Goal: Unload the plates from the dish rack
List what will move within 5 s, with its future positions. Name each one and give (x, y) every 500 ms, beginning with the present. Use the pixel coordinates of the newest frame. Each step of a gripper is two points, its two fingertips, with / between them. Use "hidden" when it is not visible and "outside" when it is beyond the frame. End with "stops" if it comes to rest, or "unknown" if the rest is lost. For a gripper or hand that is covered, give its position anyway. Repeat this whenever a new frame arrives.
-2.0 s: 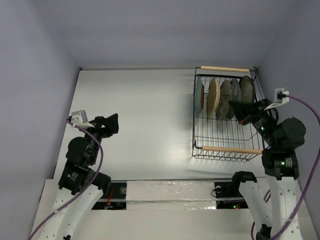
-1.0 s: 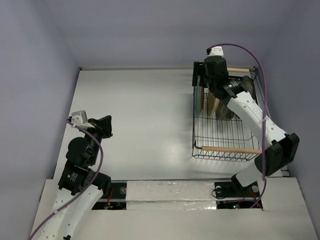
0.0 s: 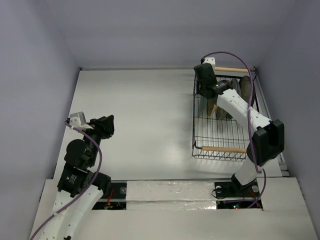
teal plate: (202, 97) (203, 98) (214, 80) (176, 74) (135, 109) (138, 111) (141, 115) stops
right gripper: (199, 94)/(203, 94) (202, 92)/(205, 93) (218, 81)/(220, 82) (189, 69)/(191, 72) (144, 100)/(146, 103) (150, 104)/(152, 107) (156, 112)/(157, 115) (171, 107)/(173, 110) (212, 90)/(219, 92) (210, 96)/(216, 97) (212, 97)/(216, 98)

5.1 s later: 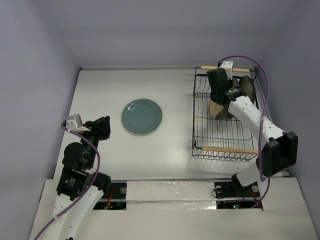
tan plate with bird design: (217, 98) (221, 79) (161, 97) (143, 111) (141, 115) stops
gray reindeer plate: (224, 100) (224, 100) (224, 100) (224, 100) (224, 100) (224, 100) (224, 100) (224, 100) (224, 100) (227, 96) (216, 82)
right gripper: (213, 97)/(217, 98) (226, 90)/(230, 91) (175, 97)/(177, 100) (155, 108)/(158, 111) (152, 112)/(156, 116) (164, 105)/(169, 112) (195, 100)/(199, 107) (217, 104)/(224, 106) (221, 104)/(226, 106) (225, 103)/(228, 104) (221, 97)/(224, 99)

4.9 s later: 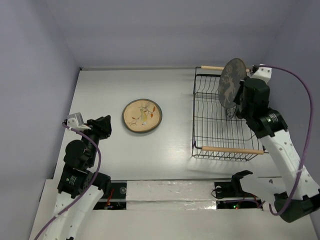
gray reindeer plate: (232, 83) (175, 79) (142, 106) (139, 112) (141, 115) (143, 116) stops
right gripper: (234, 101)/(237, 103) (187, 86)/(190, 90) (152, 109)/(156, 111) (149, 115)/(154, 117) (147, 116)/(159, 120) (150, 117)/(161, 119) (170, 99)/(172, 107) (224, 85)/(232, 92) (223, 97)/(232, 100) (227, 98)/(230, 100) (229, 98)/(232, 99)

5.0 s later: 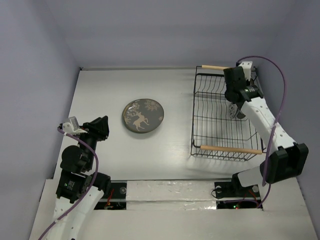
blue and white floral plate: (235, 97) (225, 79) (158, 99) (146, 109) (144, 113) stops
cream plate with dark rim: (245, 97) (245, 97) (245, 97) (245, 97) (245, 97) (245, 97) hidden (245, 97) (246, 97) (248, 94) (238, 84)
right gripper: (230, 97)/(233, 99) (232, 95)/(235, 97) (170, 100)/(173, 102) (157, 108)/(160, 111) (152, 114)/(162, 117) (163, 113)/(173, 115) (229, 98)/(238, 102) (238, 100)/(246, 102) (239, 97)/(244, 99) (243, 95)/(246, 97) (239, 95)/(242, 97)

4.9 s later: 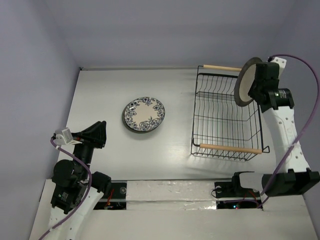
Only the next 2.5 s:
cream plate with dark rim: (249, 82) (196, 90) (147, 99) (143, 106) (142, 110) (143, 112)
right gripper: (249, 94)/(251, 95) (203, 100)/(206, 102) (160, 107)/(163, 109) (155, 113)/(158, 115) (152, 115)/(158, 118) (150, 110)/(163, 117)

